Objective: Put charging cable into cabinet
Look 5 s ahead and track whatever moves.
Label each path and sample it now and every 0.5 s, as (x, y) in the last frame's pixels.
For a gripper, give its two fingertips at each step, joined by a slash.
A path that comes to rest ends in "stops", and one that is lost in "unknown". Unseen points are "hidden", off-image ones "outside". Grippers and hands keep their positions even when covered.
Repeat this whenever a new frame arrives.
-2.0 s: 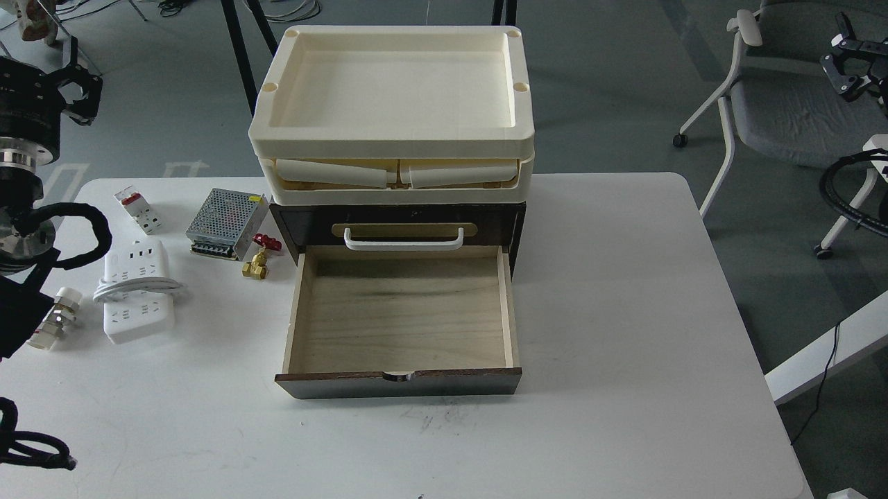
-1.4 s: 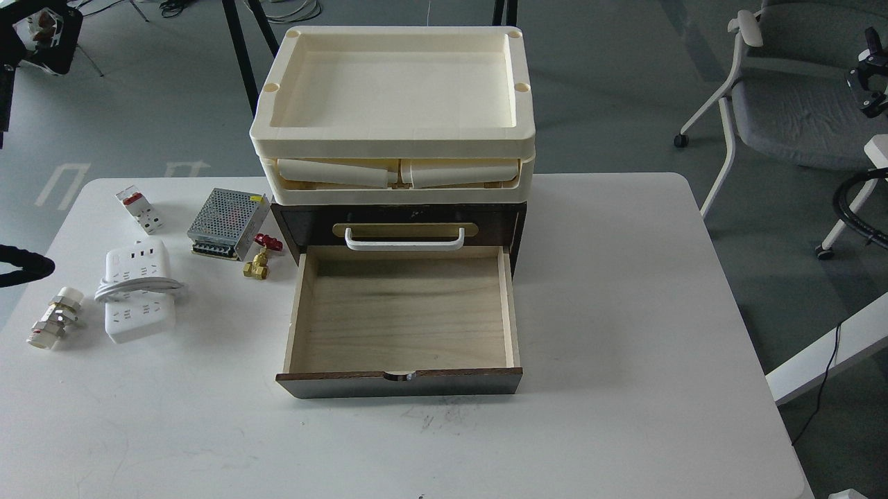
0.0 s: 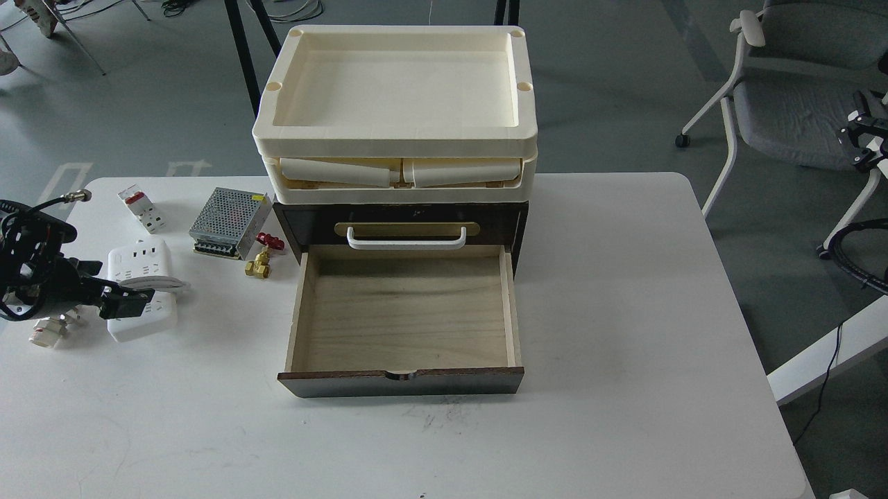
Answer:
white power strip with coiled cable: (139, 291) (144, 288) (151, 283) (158, 277) (162, 263) (165, 250) (102, 233) (109, 272) (198, 307) (274, 306) (326, 322)
robot's left gripper: (148, 289)/(98, 264) (135, 299)/(96, 277) (140, 279)/(120, 266) (134, 276)/(131, 274) (139, 268)/(139, 268) (133, 238)/(133, 238) (51, 220)/(51, 220) (61, 261)/(61, 261) (153, 297)/(153, 297) (233, 282)/(233, 282) (294, 311)/(294, 311)
robot's right gripper: outside/(866, 94) outside/(865, 99) outside/(862, 113) outside/(862, 124) outside/(864, 131) outside/(864, 131) outside/(863, 131) outside/(871, 136) outside/(884, 149) outside/(876, 165) outside/(873, 174)

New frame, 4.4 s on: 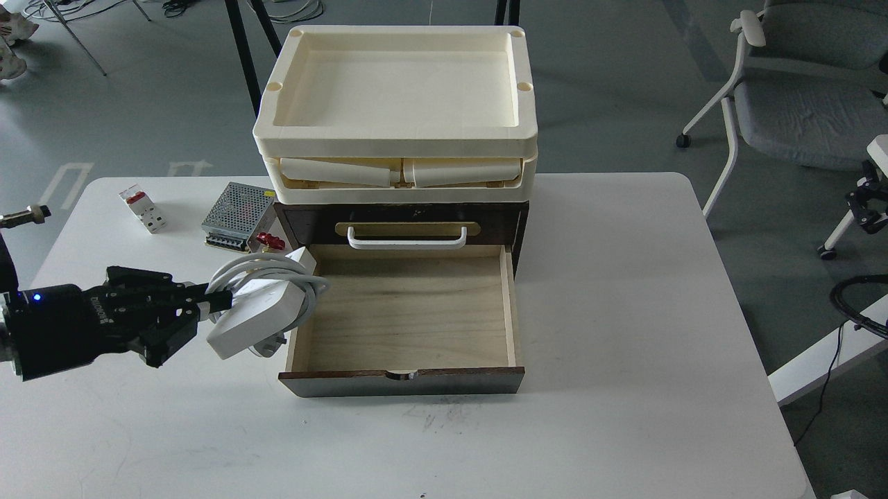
white power strip with coiled cable: (264, 302) (320, 323) (352, 317) (346, 319) (360, 319) (359, 301) (369, 288) (364, 283) (390, 294) (442, 332) (440, 340)
robot's left gripper: (224, 288)/(224, 288) (283, 306)/(283, 306) (317, 304)/(317, 304) (312, 307)/(312, 307) (326, 311)/(326, 311) (325, 294)/(325, 294) (339, 286)/(339, 286) (335, 283)/(335, 283) (356, 287)/(350, 287) (379, 289)/(371, 288) (322, 244)/(308, 253)
robot's right gripper: outside/(874, 163) outside/(874, 174) outside/(873, 180) outside/(872, 190) outside/(872, 197) outside/(873, 204) outside/(872, 205) outside/(872, 208) outside/(872, 214) stops

